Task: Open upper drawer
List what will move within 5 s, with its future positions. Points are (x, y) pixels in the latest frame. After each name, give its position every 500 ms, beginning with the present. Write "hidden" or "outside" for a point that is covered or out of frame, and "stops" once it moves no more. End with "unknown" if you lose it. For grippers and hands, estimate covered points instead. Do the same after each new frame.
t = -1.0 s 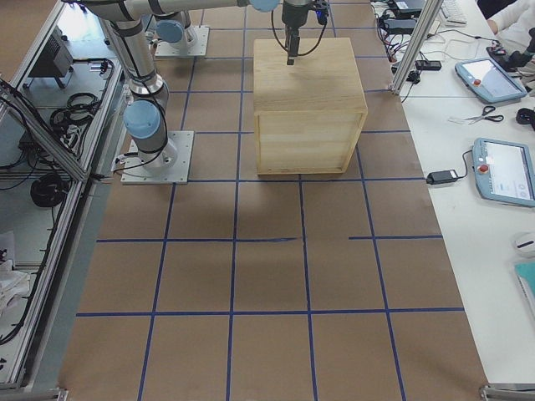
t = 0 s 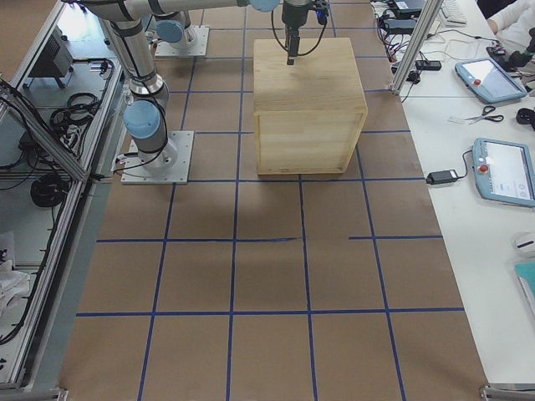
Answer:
wooden upper drawer: hidden hidden hidden hidden hidden hidden hidden hidden (301, 60) (300, 48) (300, 44)

